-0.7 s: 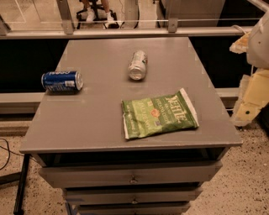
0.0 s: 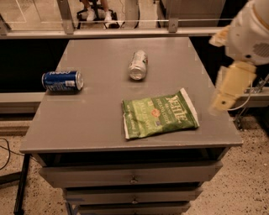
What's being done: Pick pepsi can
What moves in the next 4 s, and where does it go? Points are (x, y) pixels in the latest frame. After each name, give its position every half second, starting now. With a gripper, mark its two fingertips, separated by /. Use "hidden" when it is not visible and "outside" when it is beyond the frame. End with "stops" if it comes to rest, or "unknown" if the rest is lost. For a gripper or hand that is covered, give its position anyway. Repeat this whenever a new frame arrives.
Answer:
blue pepsi can: (62, 81) (62, 81) (62, 81) (62, 81) (62, 81) (62, 81) (63, 79) (63, 77) (64, 74)
robot gripper: (214, 113)/(211, 42) (180, 106)/(179, 39) (147, 99)/(146, 36) (116, 93)/(118, 36) (90, 89)/(98, 40) (72, 93)/(80, 50) (65, 91)/(72, 57) (63, 88)/(69, 61) (62, 84)/(66, 66)

